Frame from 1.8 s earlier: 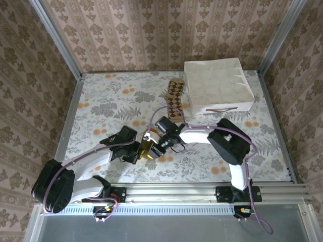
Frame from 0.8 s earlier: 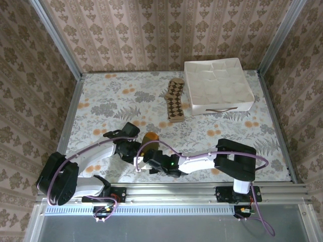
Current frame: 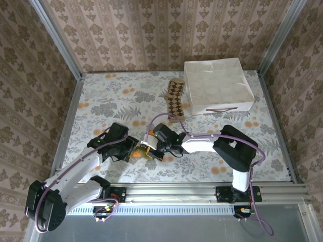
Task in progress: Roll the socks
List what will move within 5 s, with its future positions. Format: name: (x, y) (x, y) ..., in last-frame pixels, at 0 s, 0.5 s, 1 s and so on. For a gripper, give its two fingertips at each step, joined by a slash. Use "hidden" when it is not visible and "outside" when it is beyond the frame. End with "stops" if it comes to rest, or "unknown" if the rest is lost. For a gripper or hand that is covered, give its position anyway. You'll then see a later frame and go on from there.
olive and orange socks: (146, 145) (149, 145) (151, 145) (149, 149) (147, 154) (147, 153) (145, 150) (145, 150) (149, 149) (150, 151) (150, 153)
robot's left gripper: (132, 154)/(137, 145) (137, 155)/(143, 146) (141, 153)/(145, 146) (141, 156)/(142, 155) (138, 162)/(139, 161) (138, 162)/(139, 161) (130, 158)/(136, 147) (134, 154)/(139, 147) (137, 155)/(143, 148) (143, 152)/(144, 151) (142, 158)/(143, 157)
robot's right gripper: (149, 153)/(149, 152) (151, 151)/(151, 151) (153, 150)/(153, 150) (152, 154)/(154, 150) (149, 168)/(150, 158) (147, 164)/(147, 160) (148, 160)/(148, 160) (151, 156)/(151, 156) (152, 154)/(152, 154) (153, 153)/(153, 153) (152, 165)/(155, 156)

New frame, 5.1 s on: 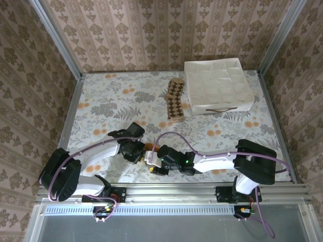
olive and orange socks: (150, 153) (149, 152) (143, 151) (144, 151) (148, 150) (150, 152) (149, 155) (148, 155) (147, 153) (145, 152) (148, 150)
robot's left gripper: (142, 158)/(143, 157) (142, 157)/(143, 156) (130, 156)/(136, 144) (135, 155)/(141, 145) (139, 155)/(144, 147) (143, 154)/(144, 153) (141, 158)/(142, 156) (140, 157)/(141, 156) (133, 155)/(139, 144) (134, 155)/(140, 144) (141, 153)/(147, 144)
robot's right gripper: (151, 167)/(154, 158) (148, 161)/(149, 154) (147, 155)/(148, 155) (149, 153)/(149, 153) (150, 152)/(150, 151) (152, 158)/(155, 153) (150, 166)/(152, 155) (148, 160)/(148, 156) (148, 156)/(148, 154) (149, 153)/(149, 152) (151, 150)/(151, 149)

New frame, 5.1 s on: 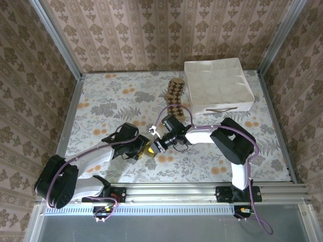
olive and orange socks: (149, 150) (150, 144) (151, 137) (153, 128) (157, 116) (159, 114) (159, 117) (159, 118) (160, 118) (162, 118) (162, 115)
robot's left gripper: (142, 153)/(147, 143) (145, 150)/(148, 146) (146, 144)/(147, 141) (152, 122)/(153, 119) (157, 115)/(157, 112) (158, 114)/(158, 111) (157, 117)/(157, 114) (158, 118)/(158, 115) (159, 121)/(160, 113) (164, 122)/(166, 111) (160, 118)/(162, 108)
robot's right gripper: (151, 150)/(152, 149) (152, 149)/(153, 149) (161, 135)/(168, 134) (165, 122)/(174, 129) (156, 114)/(162, 126) (156, 109)/(161, 121) (156, 111)/(160, 120) (157, 113)/(162, 120) (161, 115)/(163, 117) (165, 115)/(167, 118) (164, 114)/(166, 117)

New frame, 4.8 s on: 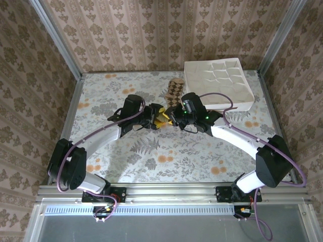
olive and orange socks: (163, 117) (161, 113) (170, 106) (203, 84) (203, 95) (201, 99) (200, 102) stops
robot's left gripper: (162, 121)/(164, 110) (159, 110)/(159, 105) (147, 111)/(149, 102) (139, 122)/(144, 114) (134, 123)/(140, 116) (134, 123)/(140, 116) (133, 123)/(139, 116) (133, 123)/(139, 116) (134, 123)/(140, 116) (142, 124)/(148, 118) (133, 129)/(138, 123)
robot's right gripper: (165, 115)/(166, 117) (163, 113)/(164, 115) (175, 106)/(177, 108) (206, 84)/(209, 84) (204, 92)/(207, 92) (201, 96)/(204, 96) (200, 101)/(203, 101) (197, 101)/(207, 102) (202, 97)/(203, 97) (201, 101)/(207, 102) (169, 112)/(176, 112)

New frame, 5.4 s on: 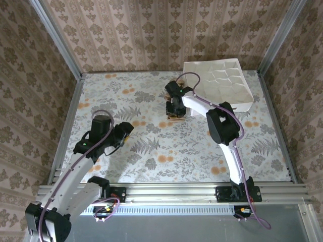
brown argyle socks: (175, 100) (170, 108) (165, 116) (160, 124) (160, 124) (160, 124) (160, 126) (160, 131) stops
robot's left gripper: (129, 135)/(133, 128) (128, 137)/(132, 130) (130, 143)/(134, 136) (143, 146)/(147, 140) (146, 146)/(149, 140) (145, 144)/(148, 138) (144, 143)/(147, 137) (140, 148)/(143, 142) (141, 151)/(143, 145) (145, 154)/(147, 149) (148, 154)/(151, 148)
robot's right gripper: (169, 114)/(174, 114) (158, 129)/(162, 129) (151, 135)/(157, 135) (170, 151)/(174, 143) (164, 149)/(164, 140) (161, 150)/(161, 143) (160, 146)/(160, 145) (157, 153)/(157, 153) stops

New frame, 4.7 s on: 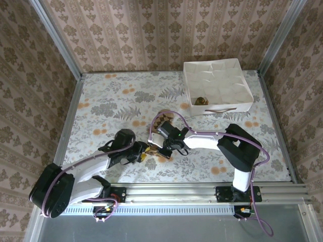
brown argyle socks: (160, 132) (160, 132) (159, 134) (157, 137) (156, 137) (156, 136) (157, 136) (156, 138) (154, 140) stops
robot's left gripper: (146, 154)/(148, 149) (149, 154)/(151, 150) (148, 156)/(148, 156) (147, 158)/(147, 158) (147, 158)/(147, 158) (142, 160)/(145, 152) (147, 160)/(150, 152) (148, 159)/(148, 159) (145, 163)/(145, 163) stops
robot's right gripper: (159, 151)/(159, 151) (159, 151)/(159, 151) (161, 156)/(162, 150) (156, 164)/(156, 156) (155, 157)/(155, 157) (156, 157)/(156, 157) (157, 156)/(157, 156) (156, 159)/(157, 157) (156, 165)/(156, 159) (152, 165)/(152, 160) (151, 161)/(151, 161)

